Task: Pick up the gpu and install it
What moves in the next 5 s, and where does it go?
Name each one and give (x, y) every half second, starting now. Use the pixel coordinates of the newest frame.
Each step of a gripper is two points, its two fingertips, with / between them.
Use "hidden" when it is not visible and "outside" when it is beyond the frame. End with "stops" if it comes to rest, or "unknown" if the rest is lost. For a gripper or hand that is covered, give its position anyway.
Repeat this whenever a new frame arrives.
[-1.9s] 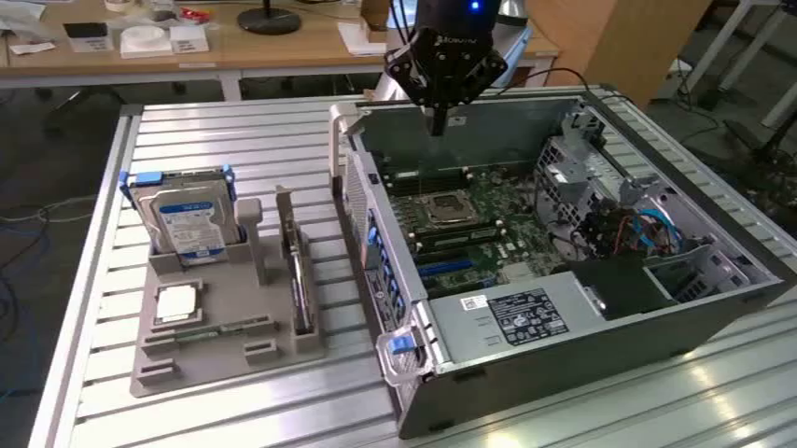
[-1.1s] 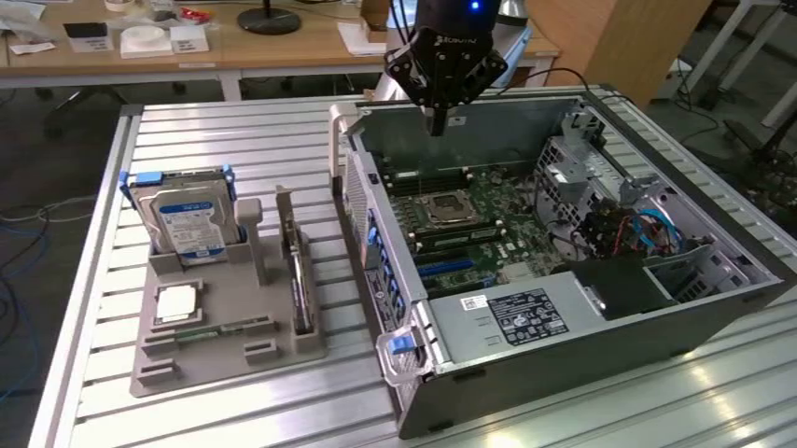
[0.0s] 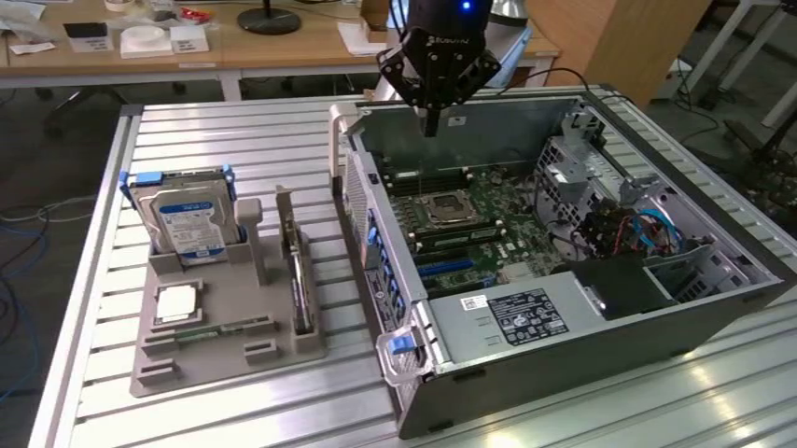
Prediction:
gripper: (427, 132)/(427, 132) (419, 133)/(419, 133) (412, 133)/(412, 133) (405, 134)/(405, 134) (397, 135)/(397, 135) (389, 136)/(389, 136) (382, 136)/(381, 136) (374, 137)/(373, 137) (365, 137)/(365, 137) (357, 138)/(356, 138) (348, 139)/(348, 139)

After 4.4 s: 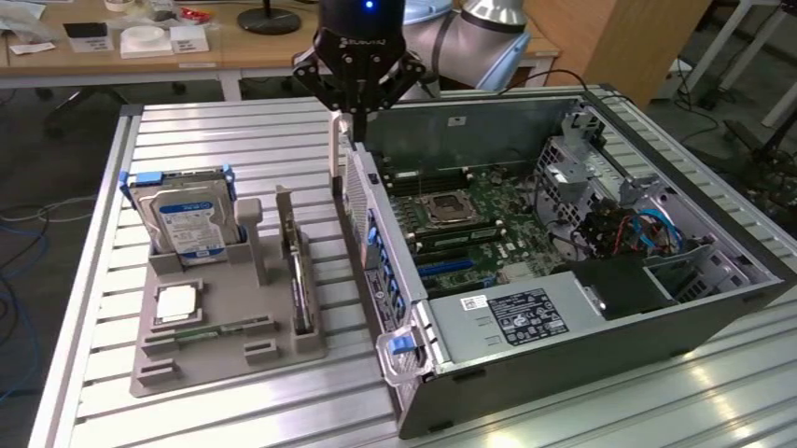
gripper: (358, 138)/(358, 138) (350, 138)/(349, 138) (342, 139)/(342, 139) (334, 140)/(334, 140) (325, 141)/(325, 141) (317, 142)/(317, 142) (311, 143)/(311, 143) (306, 143)/(306, 143) (305, 143)/(305, 143) (304, 143)/(304, 143) (298, 144)/(297, 144)

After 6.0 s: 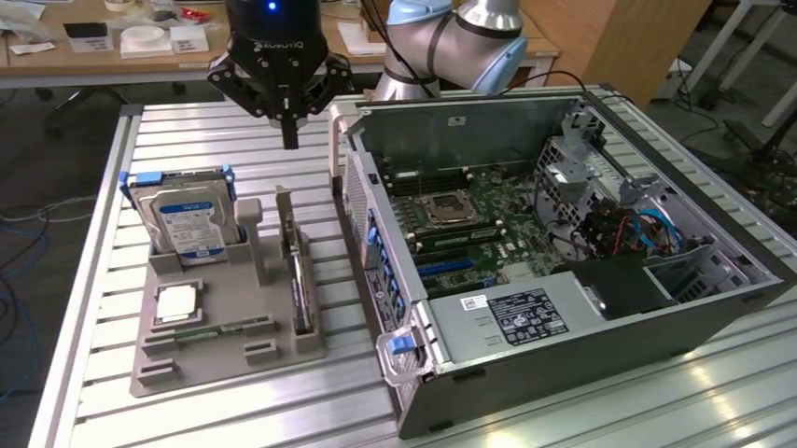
gripper: (291, 145)/(291, 145) (290, 145)/(290, 145) (287, 146)/(287, 146) (281, 147)/(280, 147) (278, 148)/(277, 148) (274, 148)/(273, 148) (274, 152)/(273, 152) (274, 156)/(274, 156) (275, 161)/(275, 161) (276, 166)/(276, 166) (277, 172)/(276, 172)

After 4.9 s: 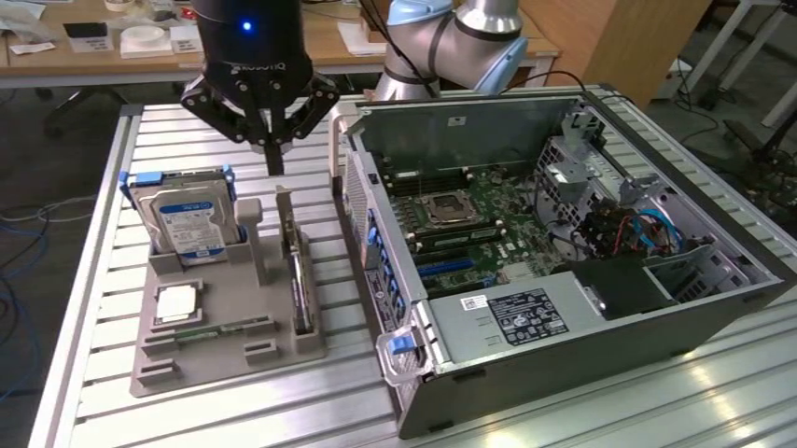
gripper: (277, 170)/(276, 170) (278, 177)/(277, 177) (279, 183)/(278, 183) (279, 186)/(279, 186) (278, 186)/(278, 186) (278, 187)/(278, 187) (278, 187)/(278, 187) (278, 187)/(278, 187) (283, 187)/(274, 187) (292, 186)/(264, 188) (295, 185)/(261, 188)

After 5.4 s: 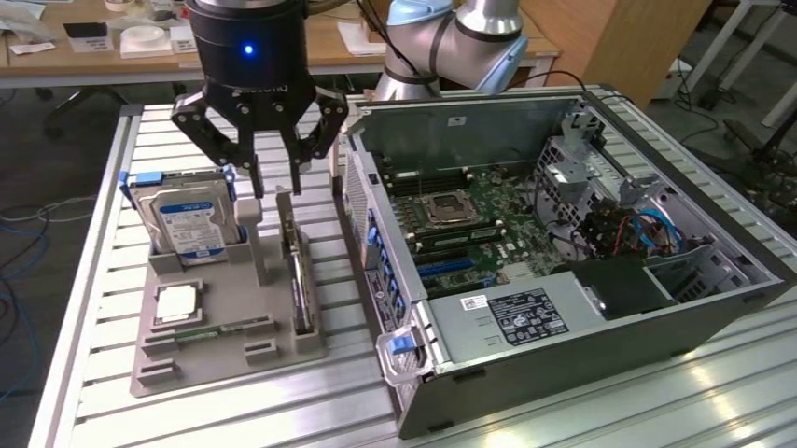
gripper: (295, 190)/(262, 193) (295, 197)/(262, 199) (296, 202)/(263, 205) (296, 206)/(264, 209) (296, 208)/(264, 211) (296, 209)/(264, 212) (297, 214)/(265, 217) stops

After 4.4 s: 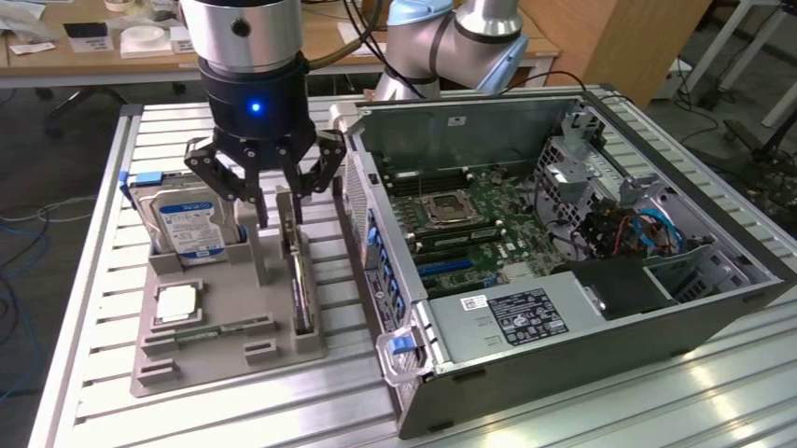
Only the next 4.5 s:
gripper: (297, 219)/(266, 222) (297, 219)/(266, 222) (298, 222)/(267, 225) (298, 228)/(268, 231) (299, 233)/(269, 236) (299, 236)/(269, 240) (300, 242)/(271, 245) (300, 247)/(271, 250) stops

